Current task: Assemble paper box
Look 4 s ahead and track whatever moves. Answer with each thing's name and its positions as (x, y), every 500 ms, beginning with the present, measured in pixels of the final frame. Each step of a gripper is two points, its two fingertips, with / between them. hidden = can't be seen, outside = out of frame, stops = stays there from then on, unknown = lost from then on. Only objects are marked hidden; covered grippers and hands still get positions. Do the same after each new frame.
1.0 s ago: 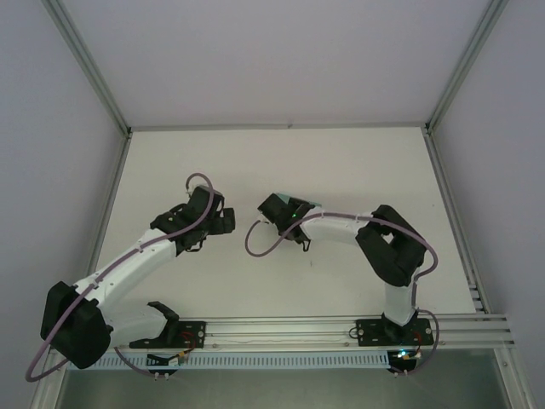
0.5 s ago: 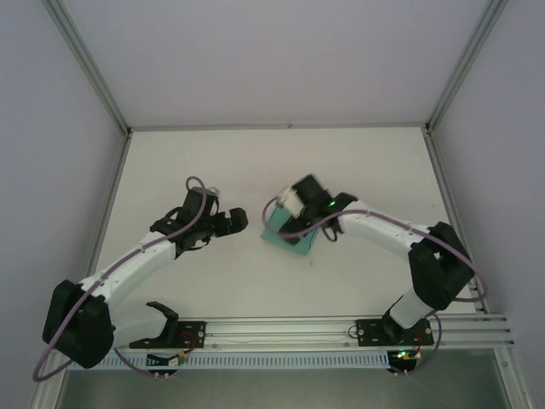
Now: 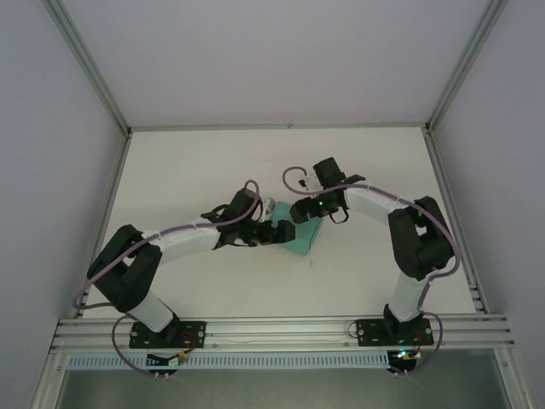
teal paper box: (296, 228) (295, 229) (293, 224) (294, 218) (294, 217) (293, 219) stops
robot's left gripper: (274, 235)/(296, 234) (275, 231)/(296, 230) (279, 225)/(288, 223) (283, 216)/(284, 216) (283, 215)/(283, 214) (276, 225)/(287, 221) (248, 205)/(276, 203) (154, 201)/(185, 192) (164, 211)/(192, 206)
robot's right gripper: (297, 213)/(317, 205) (299, 218)/(308, 216) (300, 214)/(306, 215) (302, 211)/(308, 212) (301, 209)/(309, 210) (297, 211)/(310, 211) (296, 197)/(322, 195) (366, 189)/(397, 194) (360, 201)/(388, 203)

